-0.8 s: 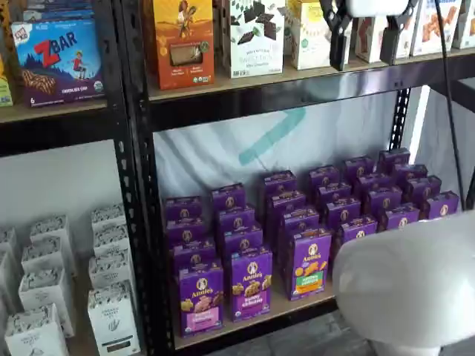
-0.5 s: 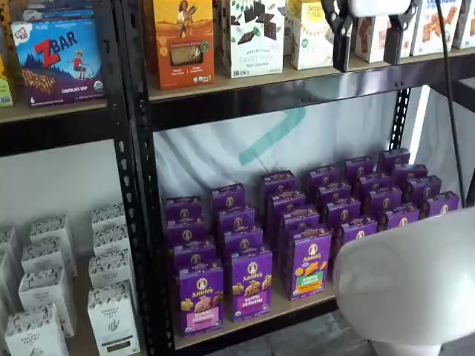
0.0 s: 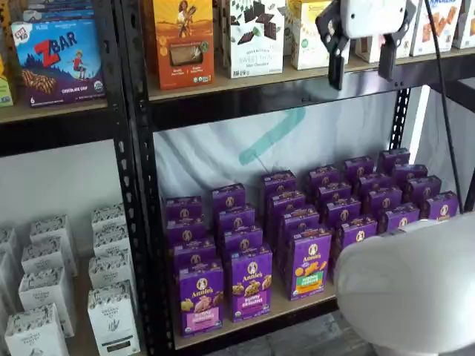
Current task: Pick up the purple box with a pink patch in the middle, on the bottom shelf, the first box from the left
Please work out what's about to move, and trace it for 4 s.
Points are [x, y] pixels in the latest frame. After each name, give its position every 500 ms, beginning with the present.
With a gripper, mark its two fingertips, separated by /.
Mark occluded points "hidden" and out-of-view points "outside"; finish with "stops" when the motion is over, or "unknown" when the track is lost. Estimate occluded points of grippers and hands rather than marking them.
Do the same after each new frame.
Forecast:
robot gripper: [336, 89]/[386, 80] [318, 128]/[365, 119] [296, 177]/[341, 170] [286, 210]/[327, 203] [276, 243]/[314, 237] [266, 271]/[301, 264] [255, 275]/[289, 268] [243, 279]/[277, 272] [237, 282]/[269, 274]

